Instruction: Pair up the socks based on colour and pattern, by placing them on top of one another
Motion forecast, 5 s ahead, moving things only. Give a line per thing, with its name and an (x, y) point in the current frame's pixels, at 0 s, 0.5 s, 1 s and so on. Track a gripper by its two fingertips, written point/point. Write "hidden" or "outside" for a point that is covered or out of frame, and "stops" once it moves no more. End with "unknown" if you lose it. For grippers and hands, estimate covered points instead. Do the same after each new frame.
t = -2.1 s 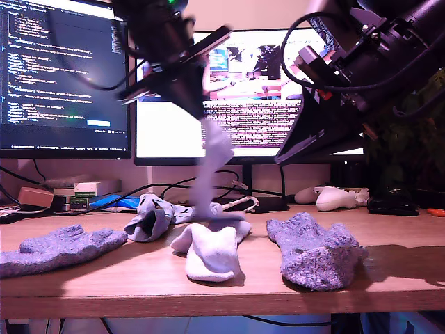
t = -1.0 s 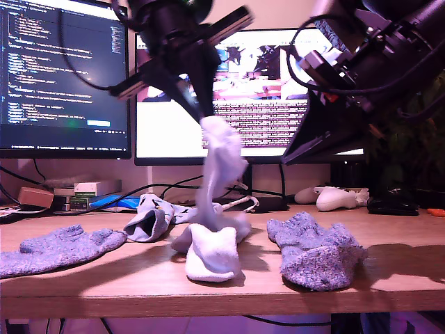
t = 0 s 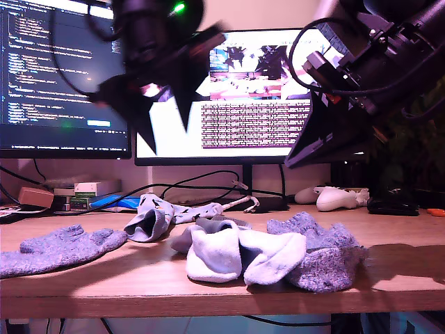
white sock: (261, 250) (261, 250) (261, 250) (261, 250) (261, 250) (261, 250) (260, 250) (246, 236) (243, 236) (245, 241) (246, 242)
left gripper: (156, 154)/(186, 133) (132, 95)/(141, 89) (53, 162)/(57, 160) (7, 199)/(11, 197) (2, 197)/(7, 195) stops
right gripper: (285, 163)/(289, 168) (279, 167)/(283, 173) (269, 172)/(274, 177) (254, 188)/(266, 193) (242, 203)/(258, 209) (238, 217)/(253, 222) (240, 227)/(249, 230) (225, 202)/(231, 203) (226, 194)/(233, 194) (229, 198)/(243, 200) (234, 182)/(253, 185)

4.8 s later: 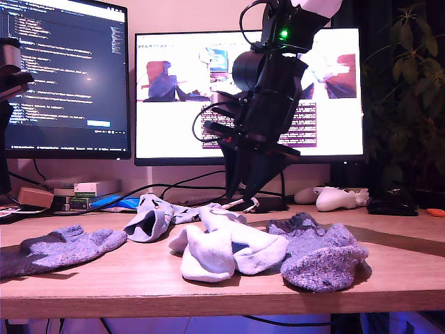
white sock: (246, 242) (246, 242) (246, 242) (248, 241) (236, 217) (224, 192) (214, 198) (210, 212) (227, 238) (238, 254) (238, 254)
white sock: (208, 250) (208, 250) (208, 250) (208, 250) (208, 250) (207, 249) (205, 251) (187, 261) stops
speckled purple sock: (316, 252) (316, 252) (316, 252) (319, 253) (322, 252) stops
left gripper: (5, 195)/(10, 193) (5, 195)/(10, 193) (5, 195)/(10, 193) (6, 193)/(10, 191) (3, 194)/(7, 192) (0, 196)/(3, 193) (0, 196)/(4, 193) (0, 196)/(4, 193) (17, 187)/(22, 184) (55, 166)/(59, 163) (118, 138)/(122, 134)
right gripper: (229, 199)/(245, 202) (243, 157)/(264, 161) (243, 225)/(270, 233) (263, 251)/(275, 253) (245, 218)/(254, 219) (228, 184)/(233, 185) (216, 194)/(221, 194) (214, 209)/(220, 208) (223, 168)/(240, 168) (240, 132)/(256, 132) (273, 129)/(277, 130)

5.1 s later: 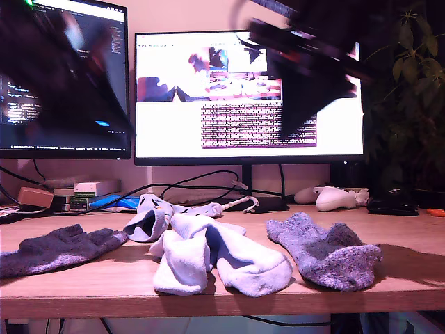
white sock: (238, 254) (238, 254) (235, 256) (241, 257) (248, 213) (243, 137) (281, 152) (253, 153) (245, 156) (248, 157) (271, 173)
white sock: (187, 261) (187, 261) (187, 261) (192, 260) (197, 259) stops
left gripper: (129, 136)/(133, 131) (162, 202)/(178, 192) (162, 235)/(179, 222) (192, 212)/(201, 205) (225, 143)/(229, 139) (239, 71)/(244, 67) (280, 74)/(285, 70) (264, 93)/(268, 88) (259, 89)/(264, 85) (262, 84)/(266, 79) (246, 92)/(250, 87)
right gripper: (280, 137)/(284, 138) (306, 123)/(311, 127) (302, 115)/(307, 119) (302, 118)/(308, 122) (296, 115)/(302, 119) (309, 78)/(331, 88) (291, 41)/(306, 60) (300, 56)/(305, 64) (287, 81)/(291, 90) (280, 95)/(282, 105) (293, 92)/(296, 105)

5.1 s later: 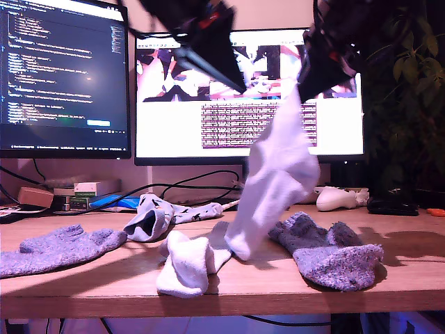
white sock: (277, 177) (257, 158) (238, 139) (194, 112) (190, 104) (167, 124) (163, 162) (163, 219) (182, 218) (180, 224) (179, 230)
left gripper: (241, 94)/(245, 90) (194, 109)/(199, 105) (146, 125)/(152, 121) (145, 106)/(151, 103) (145, 98)/(150, 95) (141, 98)/(147, 95) (138, 99)/(144, 96) (137, 100)/(143, 96) (135, 101)/(141, 97) (129, 107)/(135, 103) (123, 113)/(128, 110)
right gripper: (296, 90)/(300, 104) (269, 59)/(274, 70) (242, 28)/(248, 35) outside outside outside (191, 51)/(196, 56) (218, 150)/(222, 154) (232, 153)/(236, 157) (241, 148)/(246, 151) (250, 142)/(256, 145)

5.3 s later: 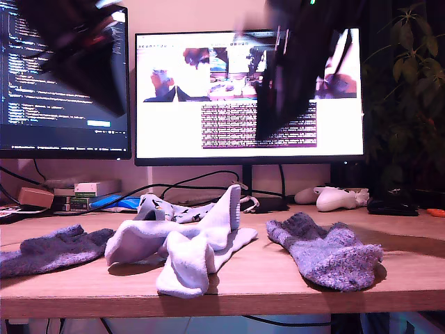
white sock: (178, 233) (179, 233) (180, 233) (181, 233) (185, 227) (191, 214) (196, 228) (201, 227) stops
white sock: (198, 259) (198, 259) (198, 259) (197, 259) (206, 261) (220, 263) (229, 268) stops
left gripper: (119, 117)/(124, 113) (125, 169)/(131, 165) (131, 222)/(137, 217) (133, 249)/(140, 245) (144, 238)/(152, 235) (166, 205)/(173, 202) (166, 218)/(181, 217) (166, 182)/(198, 161) (78, 188)/(112, 177) (18, 212)/(51, 206) (22, 241)/(55, 235)
right gripper: (256, 139)/(261, 141) (281, 124)/(286, 127) (306, 108)/(311, 113) (316, 102)/(320, 108) (316, 102)/(320, 108) (315, 102)/(319, 107) (314, 102)/(318, 107) (314, 104)/(318, 110) (314, 104)/(318, 110) (313, 102)/(317, 107) (312, 101)/(316, 106)

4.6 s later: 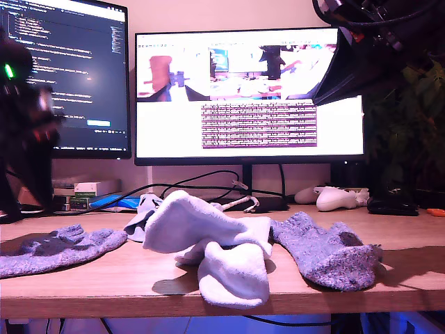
speckled purple sock: (59, 251) (59, 251) (62, 251) (98, 185) (129, 122) (158, 89) (179, 75) (177, 75) (187, 78) (244, 99) (301, 119)
left gripper: (17, 221)/(50, 213) (23, 246)/(56, 240) (51, 241)/(58, 241) (93, 151)/(100, 149) (128, 73)/(134, 69) (155, 33)/(160, 29) (181, 11)/(187, 6) (184, 4)/(190, 1) (180, 8)/(186, 4) (160, 33)/(167, 22) (140, 58)/(148, 41)
right gripper: (312, 101)/(316, 106) (312, 101)/(316, 106) (312, 101)/(316, 106) (307, 97)/(311, 102) (275, 69)/(282, 88) (233, 28)/(243, 69) (211, 11)/(229, 55) (214, 16)/(233, 42) (223, 27)/(237, 35) (258, 32)/(270, 40) (294, 38)/(302, 44)

